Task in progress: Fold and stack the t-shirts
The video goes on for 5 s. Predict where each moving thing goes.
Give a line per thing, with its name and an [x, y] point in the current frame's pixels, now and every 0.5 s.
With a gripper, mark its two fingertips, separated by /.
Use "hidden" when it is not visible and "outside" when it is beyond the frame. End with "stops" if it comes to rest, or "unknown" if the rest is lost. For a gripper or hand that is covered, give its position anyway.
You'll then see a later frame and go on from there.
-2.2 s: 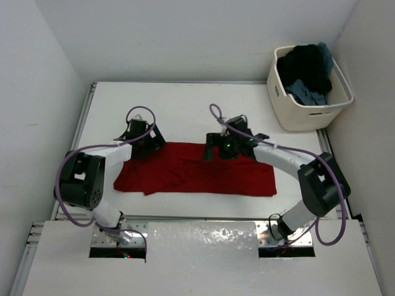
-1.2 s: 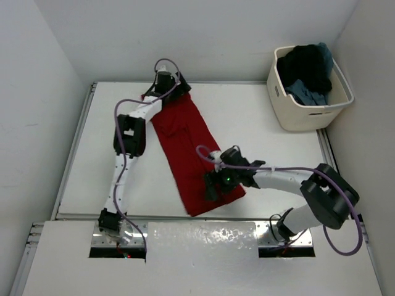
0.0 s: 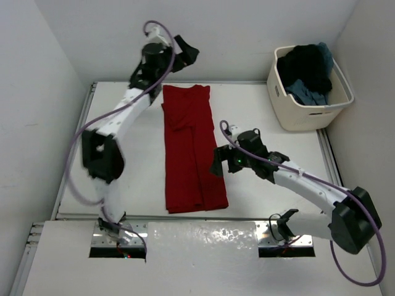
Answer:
red t-shirt: [192, 152] [192, 152] [192, 152] [192, 150] [190, 141] [188, 128] stops
robot's left gripper: [181, 58]/[198, 51] [161, 169]/[179, 163] [164, 209]/[175, 204] [176, 209]/[176, 209] [185, 184]/[185, 184] [174, 143]/[174, 143] [175, 128]/[175, 128] [174, 126]/[180, 123] [168, 118]/[183, 114] [157, 156]/[173, 150] [163, 158]/[171, 155]
robot's right gripper: [208, 169]/[225, 165] [216, 195]/[232, 192] [216, 205]/[224, 205] [221, 206]/[222, 206] [214, 182]/[214, 182] [209, 147]/[209, 147] [206, 130]/[206, 130] [203, 126]/[208, 127] [200, 119]/[213, 120] [203, 150]/[217, 150] [204, 158]/[215, 160]

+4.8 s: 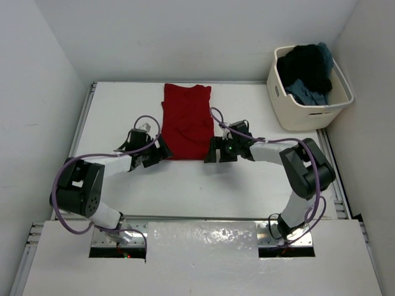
red t-shirt: [187, 123] [189, 129] [190, 135] [192, 134] [193, 127] [194, 123] [193, 118] [192, 117] [191, 117] [195, 138] [198, 161]
robot's left gripper: [159, 160]/[172, 155] [168, 157]/[169, 156] [168, 163]/[168, 163] [168, 161]/[168, 161] [172, 121]/[172, 121] [175, 103]/[175, 103] [172, 98]/[173, 98] [159, 103]/[173, 94] [170, 102]/[185, 95] [184, 126]/[198, 121] [180, 146]/[199, 143]
robot's right gripper: [205, 160]/[218, 161] [207, 156]/[211, 157] [213, 162]/[213, 162] [217, 164]/[217, 164] [219, 126]/[219, 126] [218, 108]/[218, 108] [211, 95]/[211, 95] [202, 90]/[215, 91] [200, 93]/[214, 92] [195, 138]/[208, 136] [209, 158]/[224, 153]

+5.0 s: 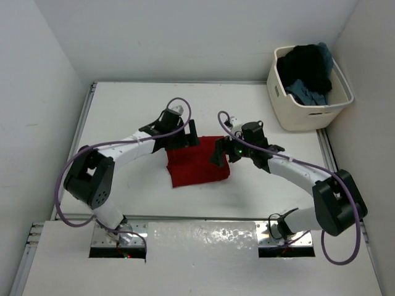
red t-shirt: [198, 161] [198, 161] [198, 161] [198, 161] [198, 160] [197, 157] [194, 159] [191, 160] [191, 159] [193, 156] [171, 134]
robot's left gripper: [180, 146]/[199, 143] [167, 140]/[181, 137] [171, 140]/[177, 139] [171, 139]/[177, 137] [177, 138]/[177, 138] [173, 133]/[173, 133] [163, 143]/[163, 143] [154, 143]/[163, 139] [152, 161]/[168, 153] [170, 155]/[170, 155] [154, 123]/[154, 123]
robot's right gripper: [209, 158]/[224, 153] [217, 138]/[233, 139] [218, 140]/[226, 141] [218, 139]/[225, 140] [221, 139]/[221, 139] [220, 131]/[220, 131] [213, 136]/[213, 136] [207, 128]/[219, 129] [211, 130]/[228, 130] [215, 136]/[232, 137] [226, 133]/[245, 134]

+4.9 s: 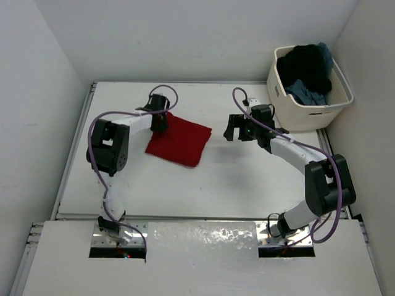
red t-shirt: [178, 140] [149, 119] [128, 107] [125, 104] [122, 103] stops
black t-shirt: [304, 67] [304, 67] [304, 67] [304, 67] [304, 67] [304, 67] [304, 67] [304, 68] [304, 68] [305, 64] [308, 57]
robot's left gripper: [161, 129]/[161, 129] [124, 102]/[124, 102] [110, 98]/[110, 98] [104, 93]/[104, 93] [96, 85]/[114, 81] [136, 93]/[157, 88] [134, 113]/[154, 107] [138, 116]/[157, 110] [140, 118]/[158, 113] [146, 118]/[163, 112] [145, 110]/[163, 104]
robot's right gripper: [224, 133]/[242, 134] [231, 133]/[250, 134] [233, 134]/[252, 134] [233, 134]/[252, 134] [231, 131]/[251, 131] [236, 118]/[257, 118] [267, 71]/[288, 77] [286, 61]/[303, 70] [301, 62]/[301, 62] [314, 38]/[314, 38] outside

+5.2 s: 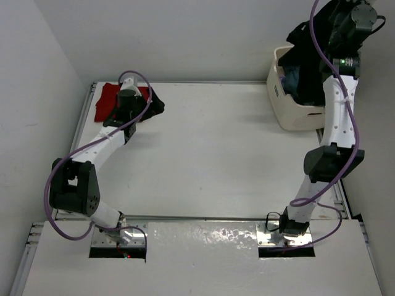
black t-shirt: [310, 54] [300, 48] [250, 102] [213, 147] [213, 147] [212, 145] [208, 123] [204, 88] [202, 96] [207, 54] [204, 140]
robot's left gripper: [145, 109]/[163, 104] [144, 109]/[162, 103] [135, 106]/[154, 98] [143, 149]/[160, 140] [145, 171]/[162, 163] [160, 159]/[160, 159] [148, 100]/[148, 100] [105, 36]/[105, 36] [133, 12]/[133, 12] [108, 14]/[108, 14] [120, 141]/[133, 131]
robot's right gripper: outside [315, 3]/[315, 3] [258, 50]/[260, 50] [249, 134]/[267, 135] [255, 171]/[275, 175] [258, 174]/[267, 177] [274, 126]/[274, 126] [330, 59]/[330, 59] [300, 26]/[300, 26] [319, 45]/[319, 45] [263, 177]/[268, 179]

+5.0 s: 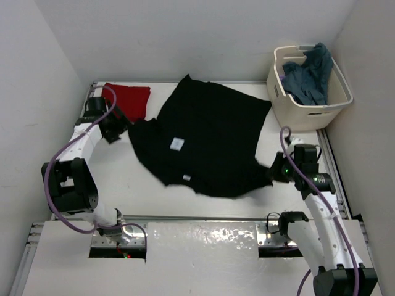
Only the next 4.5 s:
black t-shirt: [204, 139] [201, 149] [202, 147] [204, 143] [202, 142] [204, 142] [204, 141] [204, 138] stops
robot's left gripper: [121, 136]/[132, 127] [130, 137]/[146, 127] [151, 160]/[166, 151] [157, 129]/[170, 122] [167, 100]/[181, 94] [160, 100]/[176, 94] [155, 130]/[172, 125] [151, 118]/[168, 115] [157, 151]/[175, 146] [162, 180]/[178, 171]
robot's right gripper: [266, 172]/[268, 172] [251, 172]/[270, 175] [238, 119]/[257, 119] [241, 129]/[259, 131] [236, 173]/[256, 176] [241, 145]/[262, 148] [247, 145]/[266, 150] [252, 145]/[271, 150] [245, 149]/[265, 152] [245, 164]/[264, 168]

